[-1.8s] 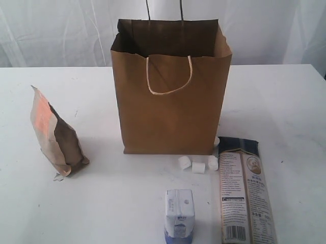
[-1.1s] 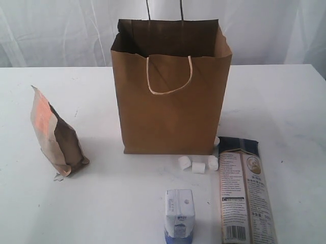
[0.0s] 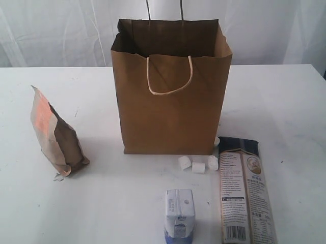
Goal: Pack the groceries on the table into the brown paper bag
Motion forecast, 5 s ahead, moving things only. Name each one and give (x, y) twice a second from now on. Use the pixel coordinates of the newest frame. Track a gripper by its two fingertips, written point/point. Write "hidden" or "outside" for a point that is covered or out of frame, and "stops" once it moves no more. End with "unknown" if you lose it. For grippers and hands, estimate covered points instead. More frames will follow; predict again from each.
brown paper pouch with orange label: (58, 136) (58, 136) (58, 136) (58, 136) (58, 136) (58, 136) (58, 137) (56, 140) (50, 132) (56, 76) (62, 19)
robot's left gripper: outside outside (7, 15)/(9, 14) (24, 61)/(36, 58) (22, 55)/(61, 33) (40, 81)/(82, 65) (40, 96)/(83, 85) (54, 106)/(83, 99) (53, 90)/(76, 86) (39, 39)/(63, 38) outside
robot's right gripper: outside outside (316, 169)/(316, 169) (314, 170)/(314, 170) (314, 170)/(314, 170) (314, 171)/(314, 171) (312, 173)/(312, 173) (312, 173)/(312, 173) (312, 173)/(312, 173) (312, 173)/(312, 173) (314, 170)/(314, 170)

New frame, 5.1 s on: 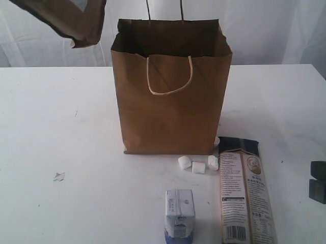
brown paper pouch with orange label: (64, 8) (128, 2) (146, 3) (143, 7) (140, 11) (142, 22) (141, 27) (140, 26) (140, 24) (141, 19) (139, 22)

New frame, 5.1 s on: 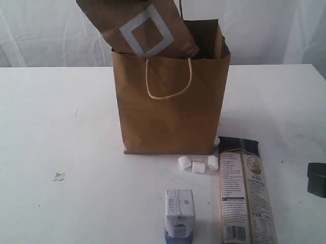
brown paper pouch with orange label: (139, 22) (136, 27) (136, 27) (136, 34) (143, 69) stops
robot's right gripper: (311, 171)/(311, 171) (313, 168)/(313, 168) (314, 166)/(314, 166) (313, 167)/(314, 167) (313, 167)/(314, 167) (313, 166)/(313, 166) (312, 159)/(312, 159) (316, 136)/(316, 136) (277, 176)/(277, 176) (260, 174)/(278, 174) (223, 171)/(270, 185)

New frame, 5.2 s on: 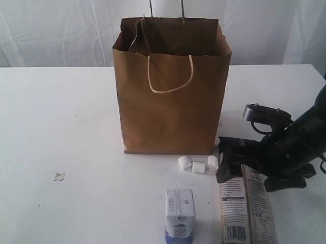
long spaghetti packet: (244, 192) (244, 192) (245, 192) (257, 194) (280, 188) (301, 175) (305, 108) (306, 31) (296, 8) (252, 9) (228, 9)
robot's right gripper: (220, 179)/(266, 188) (225, 170)/(269, 172) (220, 184)/(264, 186) (245, 188)/(262, 188) (286, 186)/(298, 184) (301, 167)/(311, 167) (316, 97)/(321, 104) outside outside outside outside

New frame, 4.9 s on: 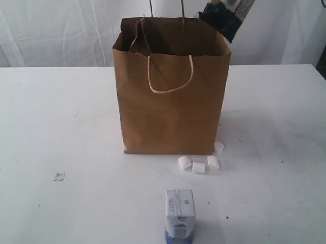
long spaghetti packet: (230, 10) (219, 7) (209, 5) (213, 12) (215, 17) (207, 17) (204, 16) (204, 14) (205, 13) (203, 13) (193, 17)

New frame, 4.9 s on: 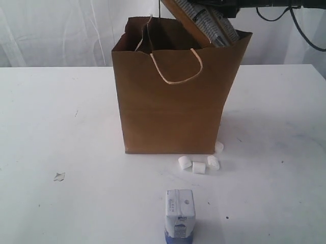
long spaghetti packet: (199, 15) (168, 26) (164, 27) stops
small blue and white carton: (179, 218) (179, 218) (179, 218) (179, 218) (179, 218) (179, 218) (179, 218) (179, 218) (201, 194) (248, 156) (312, 39)
robot's right gripper: outside outside outside outside outside (293, 96)/(293, 96) (188, 212)/(193, 170) (165, 232)/(173, 187) (170, 227)/(175, 202) (212, 179)/(223, 157) (298, 6)/(321, 4)

